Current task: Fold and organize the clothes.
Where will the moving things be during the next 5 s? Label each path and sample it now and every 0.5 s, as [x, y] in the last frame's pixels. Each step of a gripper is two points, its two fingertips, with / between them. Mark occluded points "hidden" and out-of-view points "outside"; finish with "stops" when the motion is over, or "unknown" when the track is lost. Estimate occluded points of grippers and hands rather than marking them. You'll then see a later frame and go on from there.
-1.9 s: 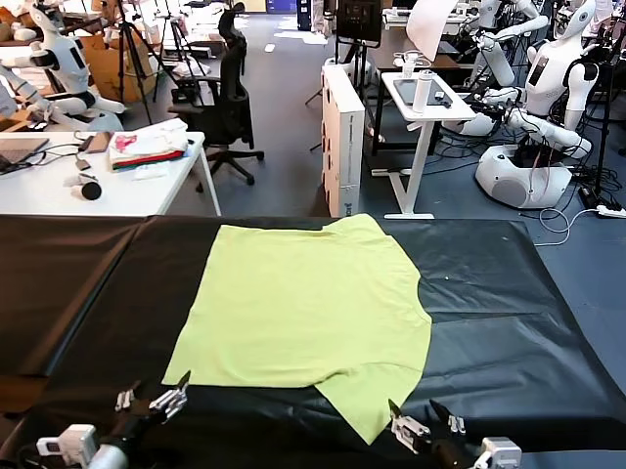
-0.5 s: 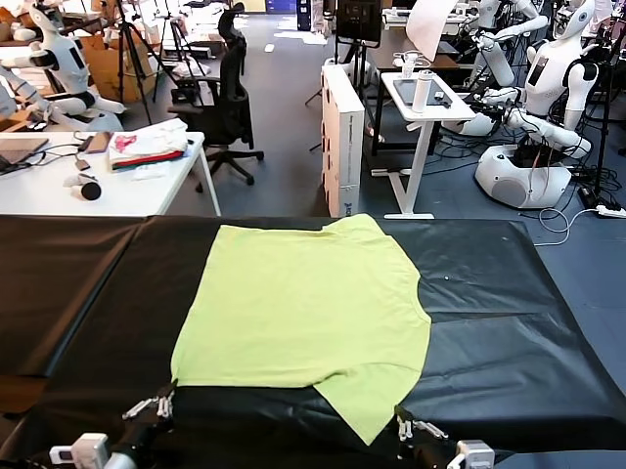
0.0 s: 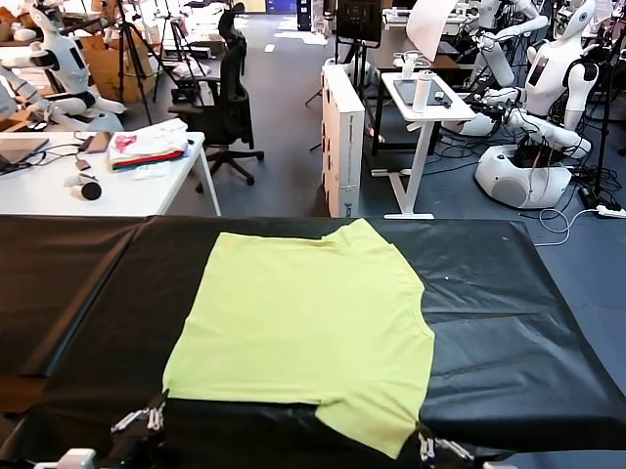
yellow-green T-shirt: [309, 326] [309, 328] [312, 309] [314, 297] [314, 293] [314, 291] [314, 291] [314, 291] [314, 291] [311, 301] [306, 317]
robot's left gripper: [167, 393]/[171, 392] [173, 369]/[177, 369] [186, 328]/[190, 328] [196, 311]/[199, 311] [197, 296]/[201, 296] [195, 291]/[199, 291] [173, 305]/[209, 305] [176, 325]/[213, 324] [187, 327]/[209, 327] [186, 331]/[190, 331] [168, 353]/[172, 353]
robot's right gripper: [411, 425]/[407, 425] [405, 359]/[401, 359] [412, 319]/[409, 319] [413, 302]/[410, 302] [411, 297]/[408, 297] [410, 295]/[396, 295] [443, 325]/[404, 332] [439, 344]/[401, 353] [421, 349]/[414, 351] [431, 367]/[428, 368] [435, 379]/[431, 380]

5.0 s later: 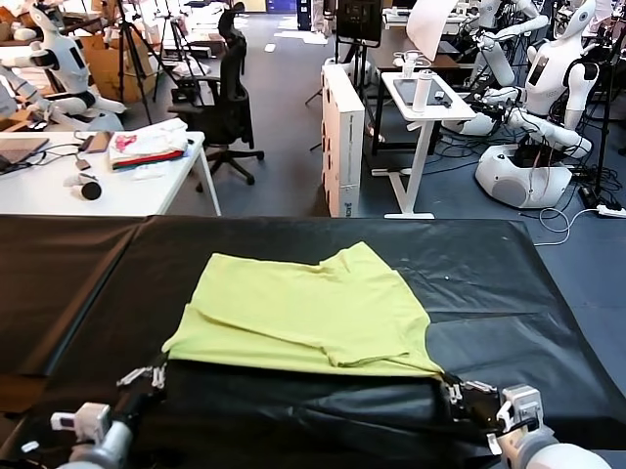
yellow-green T-shirt: [306, 317] [303, 323] [299, 330] [299, 330] [299, 330] [299, 330] [299, 330] [299, 330] [299, 330] [297, 335] [296, 345]
robot's left gripper: [168, 353]/[172, 353] [144, 377]/[174, 377] [141, 338]/[182, 333] [181, 276]/[214, 271] [195, 259]/[225, 255] [191, 261]/[221, 256] [198, 263]/[219, 260] [210, 265]/[212, 265] [201, 261]/[204, 260] [188, 267]/[191, 266] [175, 296]/[178, 296]
robot's right gripper: [435, 379]/[431, 380] [444, 376]/[405, 390] [452, 302]/[414, 308] [427, 268]/[393, 270] [397, 258]/[365, 263] [391, 263]/[360, 268] [388, 266]/[369, 268] [381, 267]/[379, 268] [391, 259]/[389, 259] [407, 289]/[404, 289] [406, 327]/[403, 327]

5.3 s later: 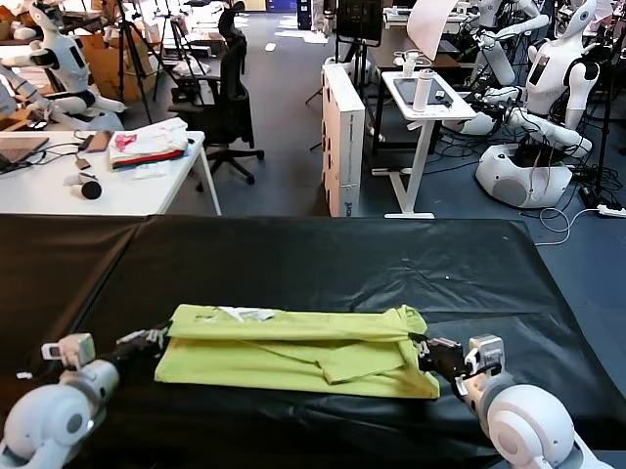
robot's left gripper: [173, 321]/[176, 321] [168, 342]/[171, 341] [141, 339]/[177, 334] [159, 313]/[193, 306] [169, 318]/[198, 312] [182, 316]/[186, 315] [176, 313]/[180, 312] [146, 312]/[180, 305] [141, 322]/[166, 313] [153, 340]/[178, 331] [167, 349]/[190, 340]
robot's right gripper: [406, 339]/[403, 340] [401, 353]/[396, 354] [433, 322]/[395, 329] [435, 309]/[399, 311] [421, 312]/[395, 313] [409, 311]/[406, 311] [407, 303]/[399, 303] [425, 277]/[390, 289] [447, 298]/[410, 320] [455, 300]/[417, 321] [455, 300]/[417, 321]

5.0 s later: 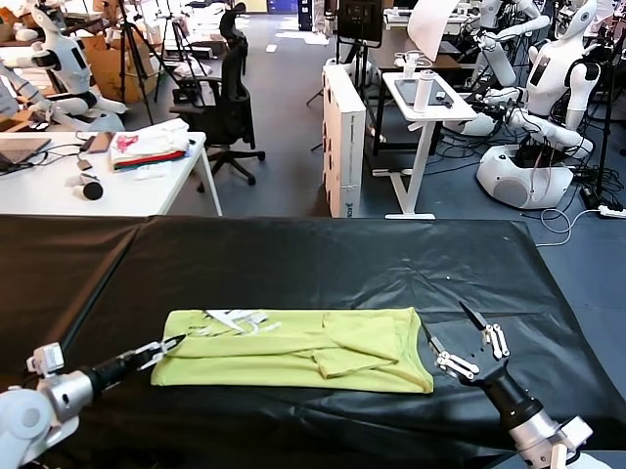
yellow-green T-shirt: [291, 349] [292, 348] [293, 348] [276, 346] [258, 344] [271, 345] [284, 347] stops
robot's left gripper: [167, 349]/[190, 340] [177, 351]/[198, 342] [186, 347]/[189, 346] [140, 335]/[144, 335] [167, 315]/[171, 314] [267, 333]/[271, 332] [312, 348]/[315, 347] [315, 344]/[318, 344] [323, 347]/[346, 344] [312, 337]/[340, 332] [251, 322]/[281, 316]
robot's right gripper: [455, 300]/[417, 321] [451, 302]/[413, 323] [445, 304]/[407, 326] [444, 303]/[405, 321] [451, 305]/[412, 322] [465, 317]/[424, 332] [465, 318]/[424, 333] [461, 319]/[421, 334] [446, 320]/[408, 337] [408, 329]/[373, 351] [346, 351]/[325, 396]

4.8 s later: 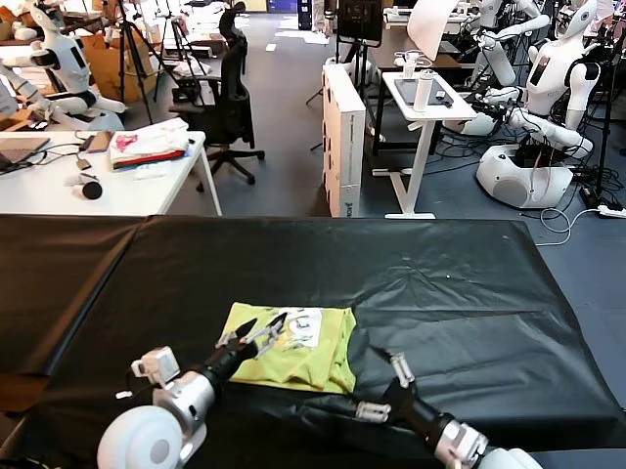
yellow-green T-shirt: [284, 347] [284, 347] [284, 347] [284, 347] [284, 347] [284, 347] [283, 347] [282, 346] [281, 346] [212, 331] [163, 313]
robot's left gripper: [263, 322]/[292, 317] [246, 323]/[276, 316] [245, 324]/[275, 318] [245, 325]/[275, 319] [240, 318]/[271, 315] [210, 317]/[244, 315] [217, 334]/[246, 326] [226, 336]/[247, 326] [232, 329]/[235, 327] [177, 310]/[181, 308] [123, 270]/[128, 268]
robot's right gripper: [357, 349]/[331, 389] [333, 353]/[315, 397] [320, 368]/[310, 395] [320, 376]/[319, 380] [338, 361]/[328, 383] [421, 325]/[384, 346] [440, 315]/[401, 332] [440, 315]/[401, 332] [436, 317]/[397, 335] stops

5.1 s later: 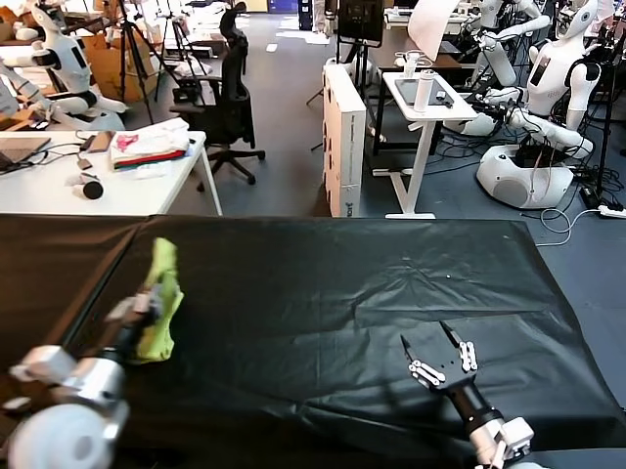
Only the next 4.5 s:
yellow-green T-shirt: [155, 309] [262, 324] [270, 328] [271, 328] [286, 327] [312, 322] [328, 319] stops
robot's left gripper: [150, 274]/[155, 272] [321, 316]/[326, 315] [314, 307]/[347, 306] [274, 301]/[308, 299] [248, 296]/[282, 292] [217, 298]/[250, 292] [207, 306]/[240, 298] [169, 309]/[211, 307] [127, 357]/[174, 360] [128, 387]/[174, 391]
robot's right gripper: [436, 320]/[396, 334] [428, 332]/[390, 346] [393, 335]/[361, 340] [345, 330]/[317, 333] [336, 330]/[332, 330] [378, 310]/[373, 310] [417, 290]/[383, 307] [469, 285]/[426, 295] [513, 360]/[461, 364] [509, 389]/[457, 392]

